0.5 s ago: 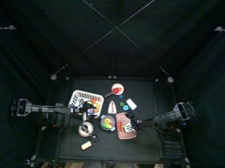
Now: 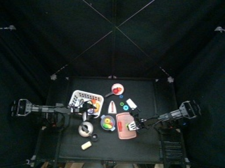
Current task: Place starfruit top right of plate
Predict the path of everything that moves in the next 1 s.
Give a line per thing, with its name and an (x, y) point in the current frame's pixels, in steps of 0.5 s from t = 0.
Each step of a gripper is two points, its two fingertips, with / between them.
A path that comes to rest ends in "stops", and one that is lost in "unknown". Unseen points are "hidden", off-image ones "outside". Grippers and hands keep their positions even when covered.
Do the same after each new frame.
white slotted spatula: (135, 126) (142, 124) (143, 124)
right gripper: (137, 127)/(136, 123) (144, 125)/(143, 122) (145, 126)/(144, 122)

